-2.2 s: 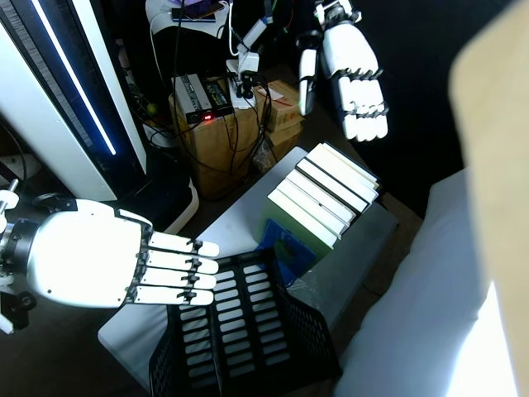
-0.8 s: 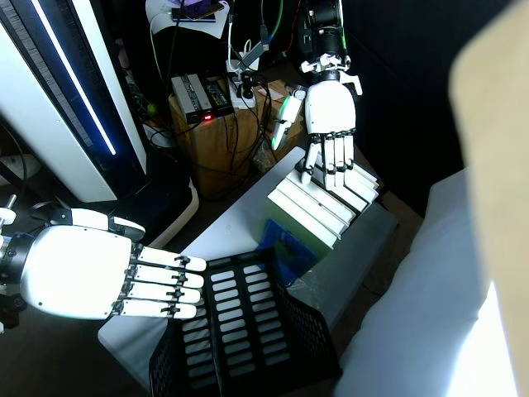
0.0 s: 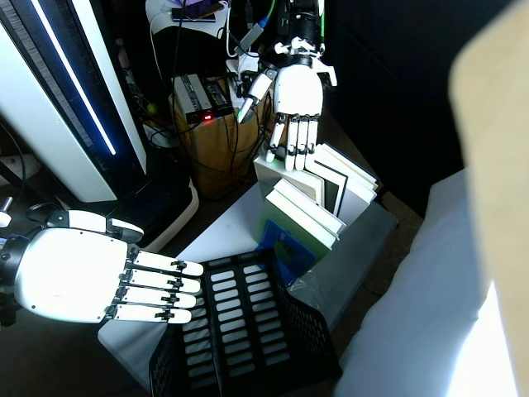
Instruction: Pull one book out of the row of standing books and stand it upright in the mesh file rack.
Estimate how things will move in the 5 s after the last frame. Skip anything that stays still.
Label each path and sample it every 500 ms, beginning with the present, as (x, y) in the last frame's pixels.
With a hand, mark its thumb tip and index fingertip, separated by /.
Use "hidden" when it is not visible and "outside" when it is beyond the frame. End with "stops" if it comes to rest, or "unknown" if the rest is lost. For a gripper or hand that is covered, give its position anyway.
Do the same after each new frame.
grey-white hardcover book: (292, 195) (290, 195) (288, 194) (286, 193) (284, 192) (281, 190) stops
left robot hand: (143, 233)/(203, 270) (139, 237)/(199, 273) (136, 240)/(195, 277) (133, 243)/(191, 280) (132, 244)/(190, 281) (131, 244)/(188, 282) (130, 245)/(187, 283) (140, 232)/(195, 257) (186, 189)/(230, 202) (227, 159)/(259, 160) (242, 154)/(276, 149)
right robot hand: (240, 122)/(269, 160) (236, 120)/(265, 159) (232, 118)/(261, 157) (230, 115)/(258, 155) (237, 108)/(265, 148) (243, 101)/(272, 142) (250, 95)/(279, 133) (265, 93)/(294, 126) (303, 76)/(347, 100) (334, 70)/(380, 77) (345, 65)/(389, 72)

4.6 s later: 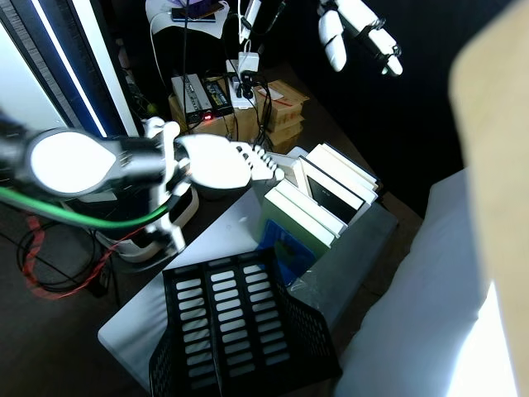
left robot hand: (235, 154)/(264, 152) (244, 154)/(279, 148) (242, 155)/(283, 146) (239, 156)/(282, 147) (236, 160)/(278, 152) (238, 166)/(274, 157) (241, 172)/(269, 161) (244, 177)/(265, 165) (246, 175)/(263, 165) (246, 173)/(264, 163) (247, 167)/(267, 158)
right robot hand: (339, 69)/(385, 73) (347, 64)/(390, 72) (350, 63)/(384, 68) (351, 61)/(389, 68) (351, 60)/(388, 68) (352, 56)/(392, 64) (354, 52)/(396, 60) (355, 50)/(399, 56) stops

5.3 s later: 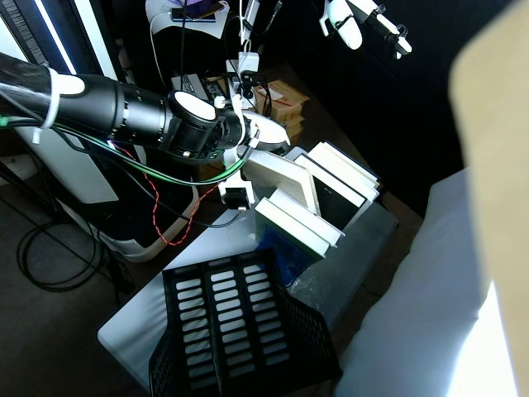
grey-white hardcover book: (283, 187) (297, 190) (306, 192) (315, 194) (326, 197) (343, 208) (336, 247) (291, 307) (268, 319) (275, 316) (274, 322)
green-covered book: (288, 236) (288, 237) (291, 233) (294, 229) (296, 225) stops
left robot hand: (249, 163)/(270, 155) (260, 164)/(283, 156) (271, 160)/(299, 150) (282, 155)/(316, 145) (294, 152)/(333, 136) (311, 150)/(355, 116) (304, 171)/(350, 127) (265, 218)/(312, 180) (248, 239)/(296, 209) (253, 247)/(293, 219) (254, 262)/(291, 238)
right robot hand: (357, 48)/(398, 58) (360, 47)/(407, 54) (359, 51)/(406, 60) (359, 54)/(404, 67) (359, 57)/(403, 72) outside outside (355, 61)/(407, 73) stops

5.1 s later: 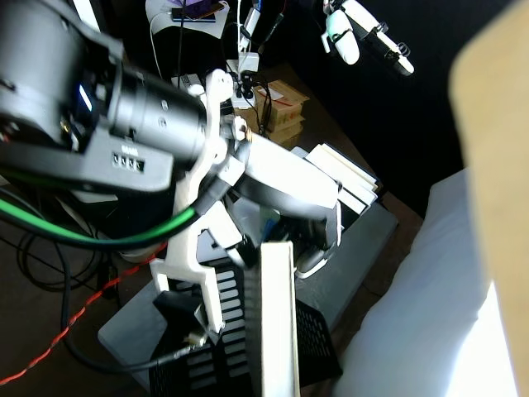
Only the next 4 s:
grey-white hardcover book: (274, 323) (272, 326) (268, 326) (272, 314) (275, 306) stops
left robot hand: (255, 265)/(291, 241) (258, 269)/(292, 249) (263, 280)/(301, 259) (261, 286)/(302, 264) (251, 275)/(302, 256) (247, 221)/(308, 219) (227, 173)/(297, 188) (194, 168)/(271, 189) (189, 167)/(267, 188)
right robot hand: (353, 64)/(405, 74) (352, 66)/(404, 78) (351, 68)/(400, 81) (349, 69)/(399, 82) (347, 69)/(397, 82) (338, 66)/(402, 87) (322, 63)/(400, 94) (306, 63)/(381, 96) (300, 65)/(367, 93)

